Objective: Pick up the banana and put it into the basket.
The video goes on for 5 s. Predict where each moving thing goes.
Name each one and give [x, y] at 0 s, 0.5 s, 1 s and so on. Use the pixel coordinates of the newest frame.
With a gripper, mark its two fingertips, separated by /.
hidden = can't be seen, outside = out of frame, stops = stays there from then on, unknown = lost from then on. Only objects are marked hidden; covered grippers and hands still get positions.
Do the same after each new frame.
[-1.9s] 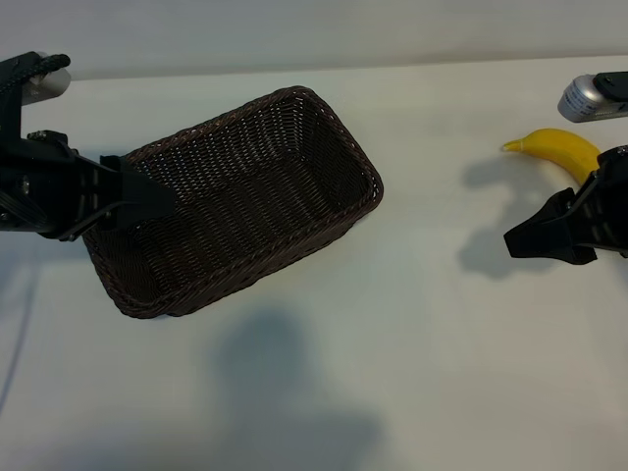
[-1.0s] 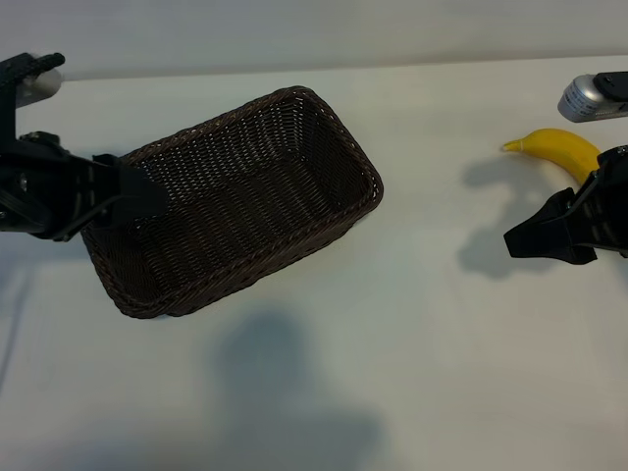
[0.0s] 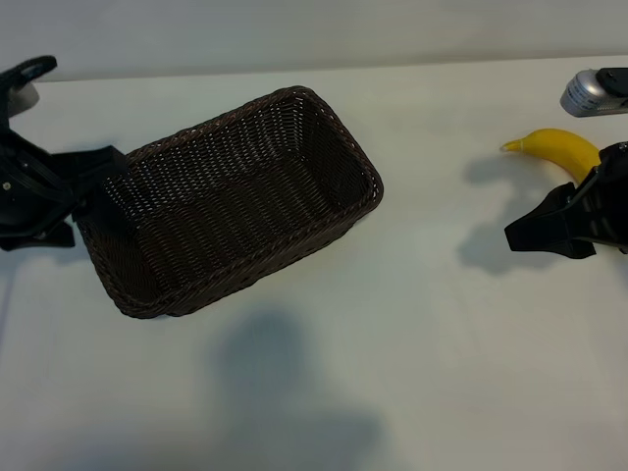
dark brown wicker basket: [234, 202] [234, 202] [234, 202] [234, 202] [238, 200] [241, 197] [260, 164] [274, 141] [287, 163] [332, 186] [337, 199]
robot's left gripper: [71, 234]/[113, 217] [69, 250]/[110, 230] [89, 254]/[128, 233] [104, 254]/[140, 233] [115, 256]/[139, 243] [122, 250]/[134, 243] [134, 210]/[146, 204] [145, 145]/[157, 141] [168, 171]/[180, 168] [224, 183]/[235, 181] [227, 199]/[239, 197]

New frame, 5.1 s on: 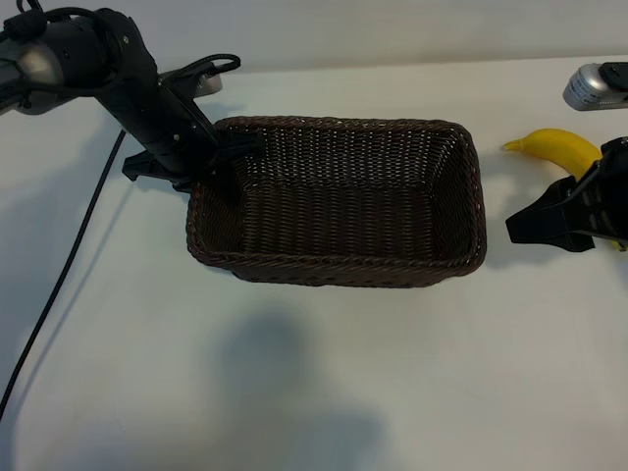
robot's left gripper: [227, 199]/[239, 197] [227, 200]/[238, 198] [225, 200]/[243, 197] [210, 190]/[246, 185] [135, 148]/[177, 150] outside/[39, 153] outside/[9, 117] outside outside outside outside

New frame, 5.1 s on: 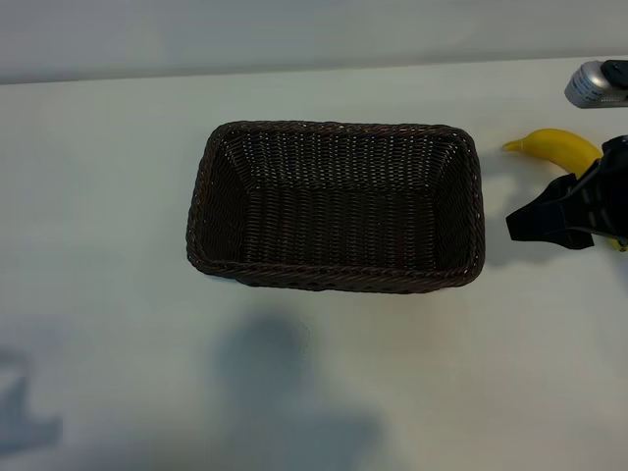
yellow banana: [583, 176] [583, 176] [583, 176] [583, 176] [583, 176] [583, 176] [583, 176] [583, 176] [586, 175] [594, 151] [581, 99]
robot's right gripper: [515, 229]/[550, 220] [516, 227]/[551, 218] [526, 203]/[564, 195] [577, 157]/[619, 144] [587, 156]/[626, 143] [588, 172]/[624, 158] [582, 174]/[618, 160] [578, 179]/[613, 165] [574, 189]/[605, 178] [606, 166]/outside [567, 109]/[599, 97]

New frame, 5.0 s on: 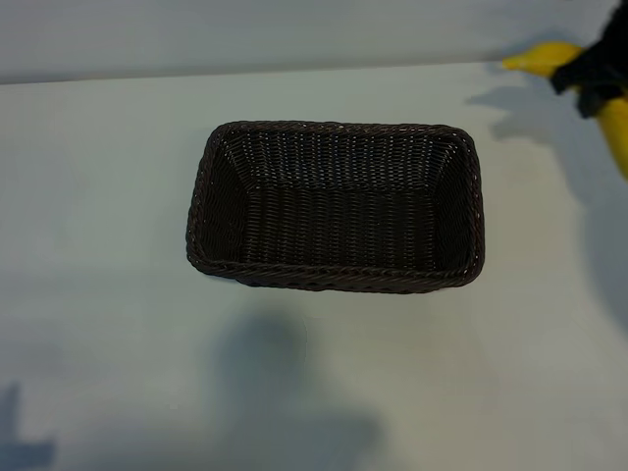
yellow banana: [594, 97] [450, 127] [353, 162] [342, 193] [340, 203] [337, 213] stops
robot's right gripper: [582, 110]/[614, 99] [445, 135]/[470, 114] [342, 174]/[352, 143] [339, 207]/[346, 177] [340, 212]/[349, 179] [370, 168]/[386, 126] [546, 95]/[586, 73] outside outside outside outside

